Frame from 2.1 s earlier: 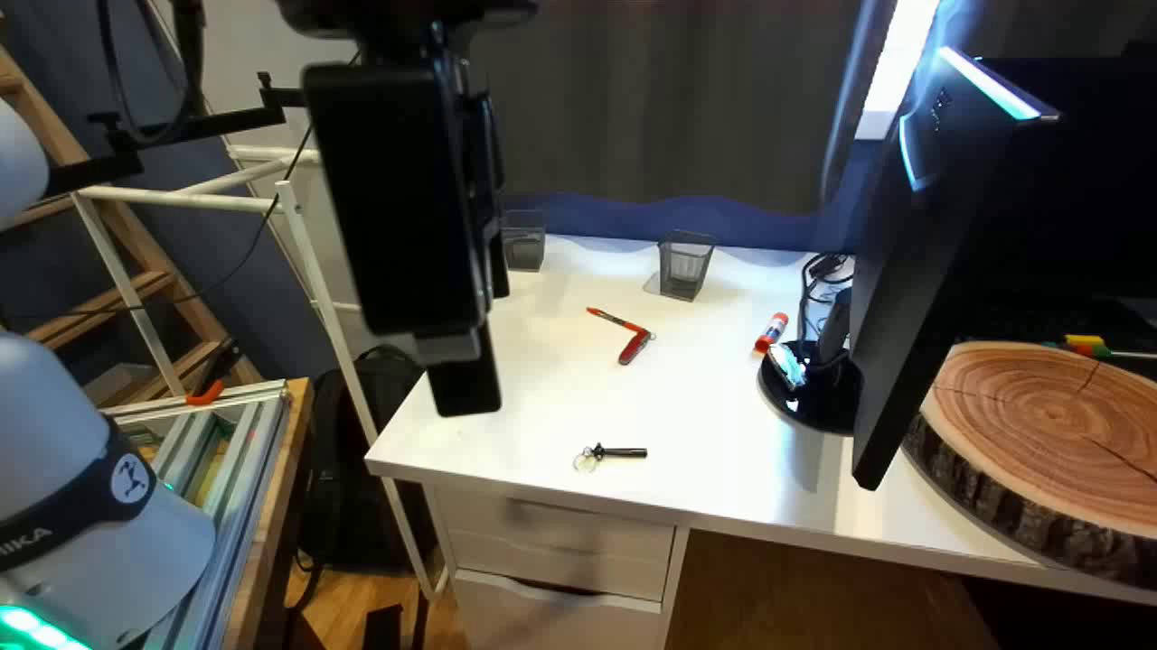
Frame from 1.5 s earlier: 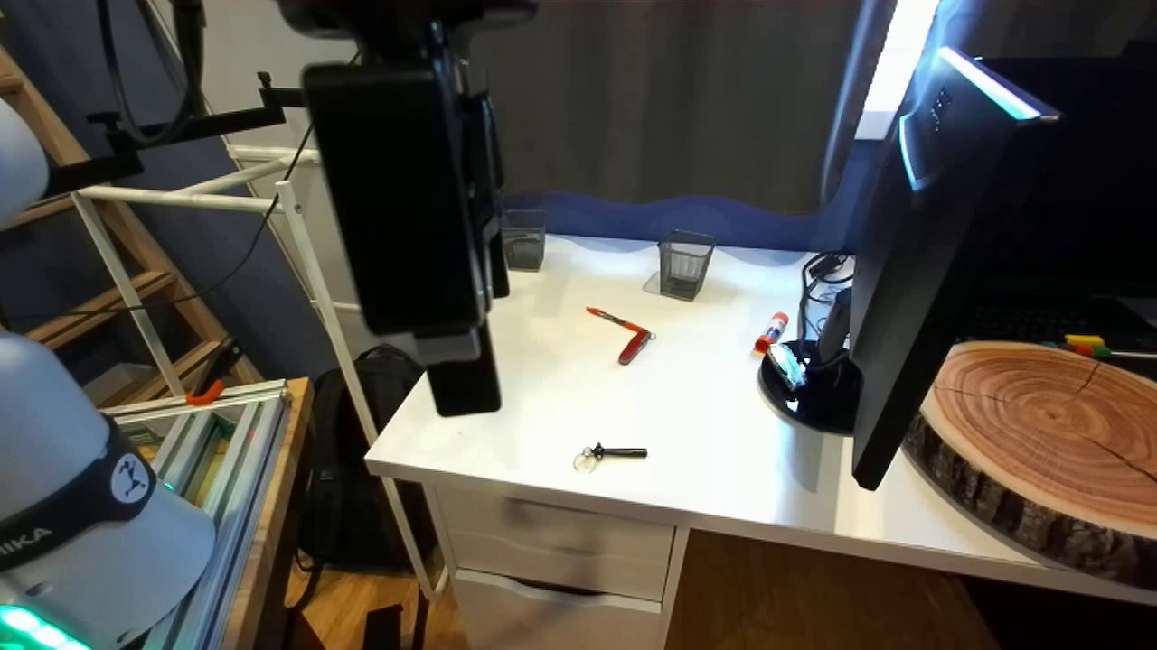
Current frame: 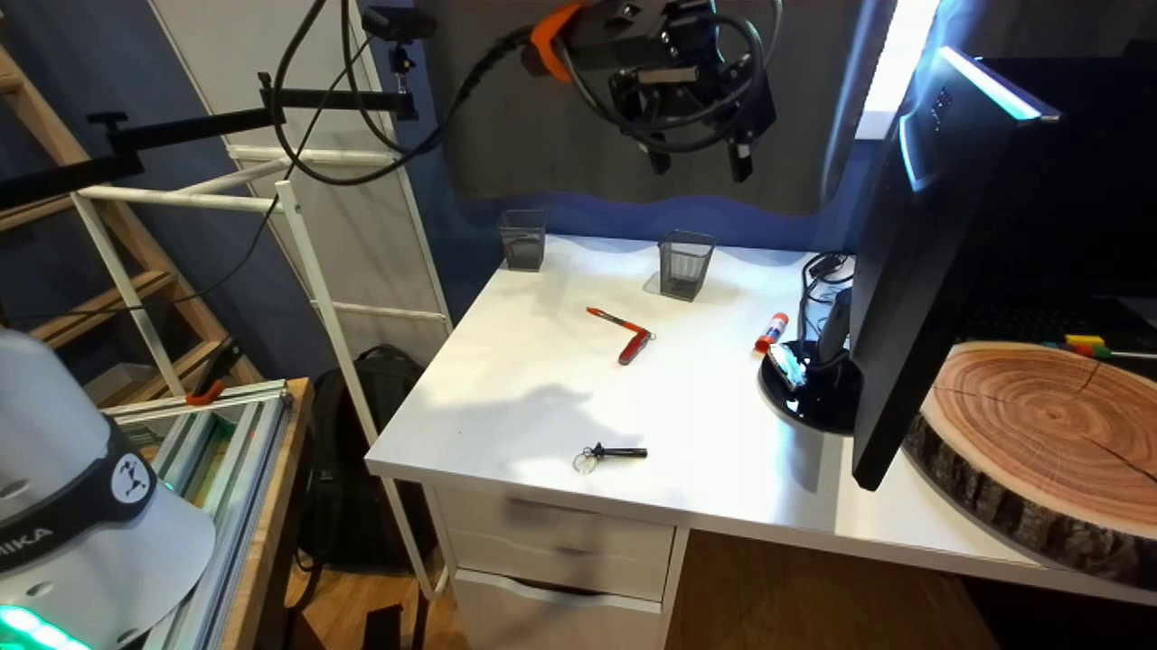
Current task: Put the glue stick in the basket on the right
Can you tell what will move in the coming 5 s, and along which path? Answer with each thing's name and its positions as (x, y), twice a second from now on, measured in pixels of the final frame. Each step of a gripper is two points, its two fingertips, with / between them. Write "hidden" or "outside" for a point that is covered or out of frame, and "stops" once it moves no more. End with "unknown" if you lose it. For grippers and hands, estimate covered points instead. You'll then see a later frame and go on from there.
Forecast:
gripper: (744, 178)/(670, 172) (756, 188)/(688, 185) (776, 213)/(714, 214) (763, 250)/(708, 247) (783, 246)/(728, 243) (796, 276)/(744, 269) (787, 300)/(741, 289) (788, 315)/(740, 303) (794, 321)/(748, 311) (794, 317)/(759, 311) (798, 315)/(769, 311)

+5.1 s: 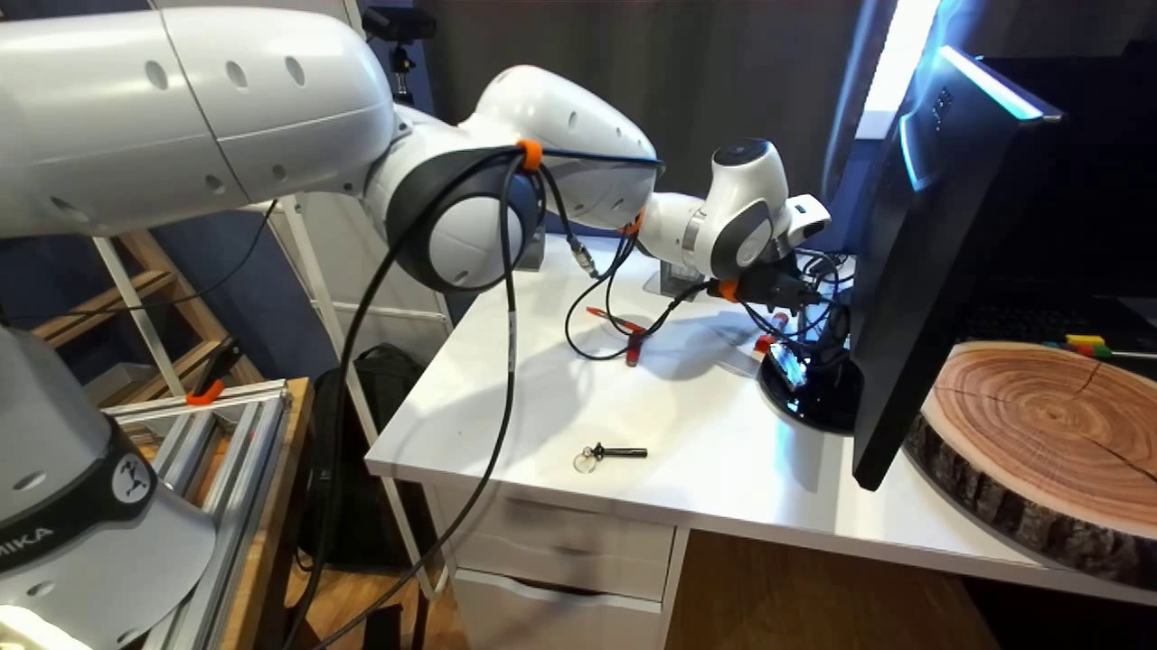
red and white glue stick: (770, 332) (772, 332) (774, 332) (768, 310) (761, 271) (744, 215) (713, 221) (680, 230) (678, 213) (678, 259) (679, 265)
gripper: (797, 313)/(774, 309) (795, 315)/(777, 312) (801, 317)/(769, 310) (786, 323)/(772, 318) (783, 265)/(768, 261) (762, 205)/(746, 202) (692, 198)/(678, 195) (683, 213)/(668, 209) (686, 185)/(672, 183) (706, 188)/(683, 185) (734, 181)/(687, 176)

